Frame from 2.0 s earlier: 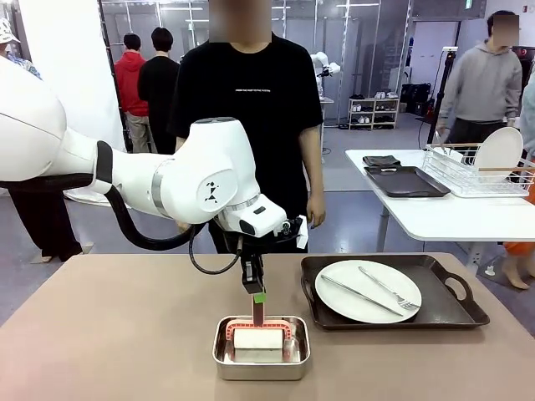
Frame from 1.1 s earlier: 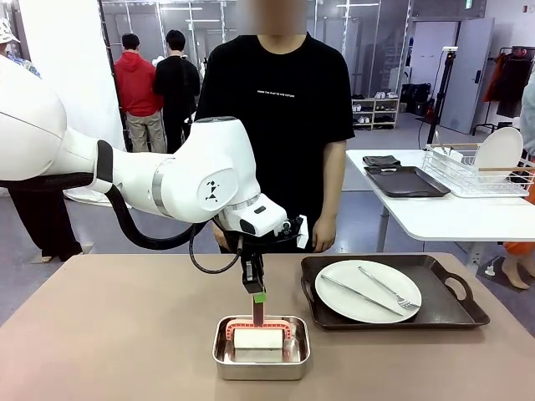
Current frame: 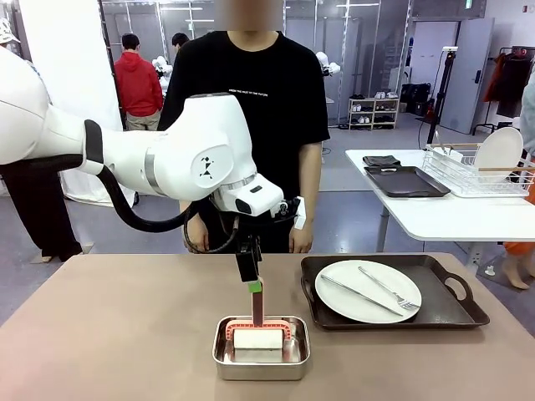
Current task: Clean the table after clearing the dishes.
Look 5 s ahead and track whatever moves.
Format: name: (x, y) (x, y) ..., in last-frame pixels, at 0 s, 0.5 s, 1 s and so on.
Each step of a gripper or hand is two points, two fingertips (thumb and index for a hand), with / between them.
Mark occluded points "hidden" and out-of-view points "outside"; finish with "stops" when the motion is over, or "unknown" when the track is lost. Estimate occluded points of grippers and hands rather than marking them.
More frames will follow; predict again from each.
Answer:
hand on the left: (207, 246)/(204, 253) (213, 247)/(210, 254) (213, 247)/(210, 254) (213, 247)/(210, 254) (215, 248)/(211, 254) (215, 248)/(211, 254) (215, 248)/(211, 254) (215, 248)/(211, 254) (215, 248)/(211, 254) (216, 248)/(212, 254) (230, 246)/(227, 253)
hand on the right: (291, 248)/(295, 254) (298, 247)/(302, 253) (298, 247)/(302, 253) (298, 247)/(302, 253) (298, 247)/(302, 253) (298, 247)/(302, 253) (298, 247)/(301, 253) (298, 247)/(301, 253) (298, 247)/(301, 253) (300, 247)/(303, 253) (341, 246)/(349, 251)
robot's left gripper: (256, 291)/(258, 263) (255, 285)/(257, 256) (255, 285)/(257, 257) (255, 285)/(257, 257) (253, 277)/(254, 251) (166, 196)/(162, 200) (46, 184)/(48, 212) outside outside outside outside

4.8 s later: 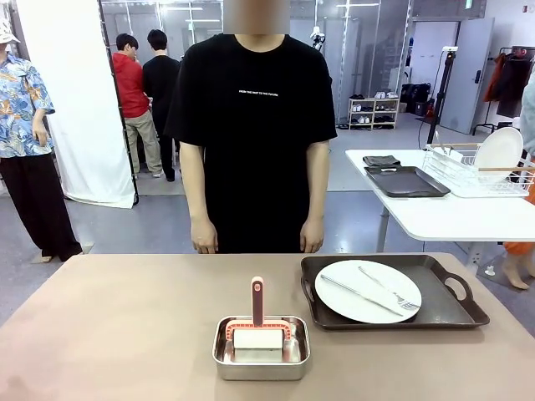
dark serving tray: (390, 292) (390, 292) (388, 291) (362, 273) (349, 252) (376, 209) (397, 188) (406, 180) stops
white plate: (368, 292) (368, 292) (366, 291) (350, 274) (345, 253) (375, 210) (396, 188) (405, 180) stops
silver knife: (362, 295) (362, 295) (360, 294) (348, 278) (345, 257) (375, 214) (393, 188) (400, 176) stops
silver fork: (390, 290) (390, 290) (388, 289) (364, 268) (353, 246) (378, 206) (400, 187) (410, 180) stops
hand on the left: (217, 248)/(213, 254) (248, 243)/(247, 251) (271, 241)/(272, 249) (276, 253)/(277, 264) (287, 252)/(290, 263) (333, 216)/(332, 223) (372, 194)/(370, 200) (396, 185)/(396, 192) (399, 190)/(397, 198) (379, 194)/(376, 201) (366, 197)/(361, 204)
hand on the right: (302, 247)/(305, 253) (400, 244)/(415, 247) (423, 263)/(440, 263) (376, 242)/(390, 240) (345, 220)/(355, 217) (355, 188)/(363, 185) (367, 170)/(372, 171) (371, 160)/(374, 165) (368, 163)/(372, 167) (368, 161)/(373, 160) (369, 161)/(375, 157)
robot's right gripper: outside outside outside outside outside outside outside outside outside outside (533, 202)/(528, 175)

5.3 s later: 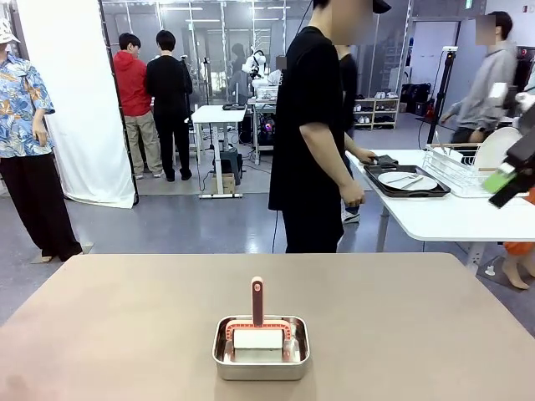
dark grey cloth: (380, 160) (388, 126) (386, 152) (383, 157) (381, 156) hidden hidden hidden hidden hidden hidden
hand on the left: (364, 199)/(359, 206) (389, 180)/(384, 189) (391, 166)/(390, 173) (391, 161)/(390, 169) (390, 160)/(389, 168) outside outside outside outside outside outside
hand on the right: (370, 162)/(378, 159) (385, 114)/(391, 109) (386, 144)/(393, 145) (385, 151)/(393, 154) (385, 151)/(393, 155) outside outside outside outside (370, 125)/(376, 128) (374, 122)/(380, 124)
robot's right gripper: (490, 207)/(483, 193) (414, 246)/(410, 263) (369, 272)/(366, 299) (369, 277)/(367, 305) (366, 274)/(365, 303) (309, 276)/(312, 306) (284, 271)/(286, 300) (271, 273)/(271, 303) (263, 281)/(263, 311) (257, 286)/(256, 317) (258, 291)/(257, 314)

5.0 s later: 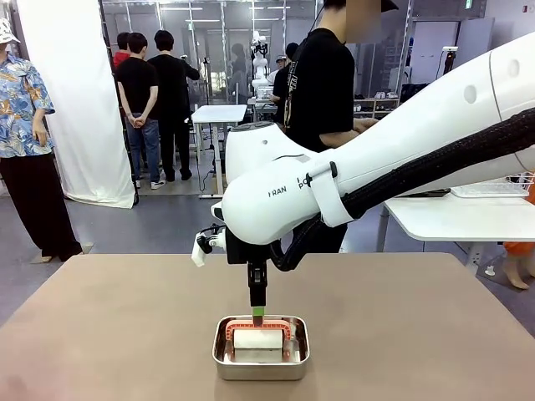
pink lint roller: (258, 326) (258, 326) (258, 326) (258, 326) (258, 326) (260, 307) (272, 277) (300, 258) (319, 259) (325, 264) (330, 269)
silver knife: hidden hidden hidden hidden hidden hidden (398, 146) (393, 138) hidden hidden (381, 129)
dark grey cloth: hidden hidden hidden hidden hidden hidden (402, 152) (400, 141) hidden hidden (379, 137)
hand on the left: outside outside outside outside outside outside (403, 146)/(403, 159) (393, 136)/(399, 147) outside outside (387, 133)/(386, 143)
hand on the right: (374, 122)/(380, 124) outside outside outside outside outside (385, 140)/(391, 142) (375, 131)/(382, 134) (371, 127)/(377, 130) stops
robot's right gripper: (258, 291)/(257, 314) (258, 299)/(258, 307) (258, 300)/(257, 307) (258, 300)/(257, 307) (258, 300)/(257, 307) (260, 285)/(259, 292) (273, 246)/(269, 252) (319, 231)/(311, 231) (343, 249)/(336, 245) (343, 254)/(337, 250) (348, 255)/(342, 251)

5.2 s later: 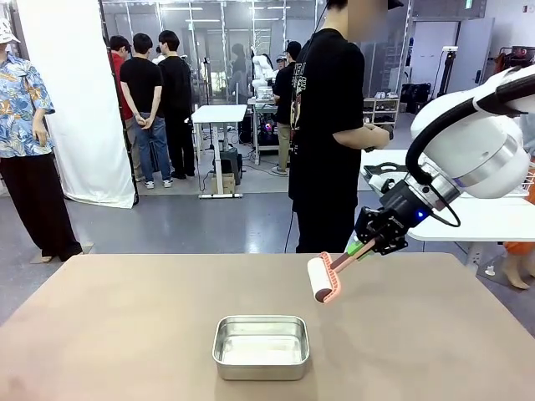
pink lint roller: (333, 272) (336, 280) (336, 288) (338, 290) (358, 290) (393, 290) (429, 287) (456, 283) (464, 279) (461, 258) (459, 232)
white plate: (407, 181) (407, 181) (407, 181) (407, 181) (408, 181) (410, 178) (404, 165) (399, 153) (398, 147) stops
silver knife: (381, 129) (393, 123) (426, 125) (435, 139) (436, 146) stops
dark grey cloth: (379, 137) (383, 143) (391, 155) (397, 159) (407, 157) (420, 150) (407, 149) (399, 150) (402, 149) (399, 142) (390, 139)
hand on the left: (387, 133)/(386, 143) (391, 138)/(390, 148) (391, 149)/(394, 160) (396, 152)/(398, 164) (409, 147)/(408, 165) (426, 144)/(422, 160) (412, 144)/(415, 155) (402, 146)/(409, 155) (407, 145)/(413, 153) (405, 136)/(411, 144) (392, 131)/(398, 139)
hand on the right: (370, 125)/(376, 128) (390, 119)/(395, 115) (418, 117)/(422, 112) (414, 139)/(419, 136) (395, 160)/(402, 160) (380, 168)/(389, 170) outside outside outside outside outside
robot's right gripper: (355, 258)/(349, 253) (359, 270)/(353, 265) (358, 275)/(352, 271) (359, 280)/(353, 275) (373, 280)/(368, 275) (416, 279)/(410, 274) (453, 274)/(446, 270) (474, 265)/(466, 262) (480, 260)/(471, 257) (478, 232)/(469, 230) (474, 210)/(465, 208)

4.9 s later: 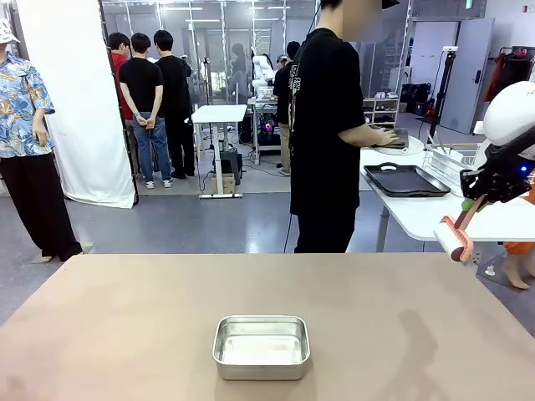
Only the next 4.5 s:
pink lint roller: (459, 231) (460, 234) (461, 236) (461, 236) (457, 234) (420, 221) (350, 214) (293, 246) (256, 294) (257, 306)
white plate: (395, 145) (395, 144) (396, 142) (401, 140) (403, 144) (401, 153) hidden (473, 141) (481, 153) (482, 155)
dark grey cloth: (390, 139) (389, 138) (394, 141) (404, 150) (398, 148) (400, 157) (380, 169) (384, 173) hidden hidden
hand on the left: (393, 131)/(399, 139) (388, 131)/(394, 138) (392, 134)/(399, 141) (404, 142)/(411, 149) (396, 139)/(403, 148) (402, 145)/(408, 157) (386, 159)/(385, 169) (386, 163)/(385, 170) outside outside
hand on the right: outside outside outside outside (377, 134)/(378, 140) (386, 125)/(389, 131) (400, 107)/(406, 110) outside outside outside
robot's right gripper: (473, 209)/(465, 208) (476, 214)/(467, 213) (476, 214)/(467, 212) (476, 214)/(467, 212) (476, 214)/(467, 212) (432, 192)/(424, 193) (360, 183)/(354, 186) (290, 219)/(287, 225) (251, 270)/(249, 277) (254, 278)/(253, 285)

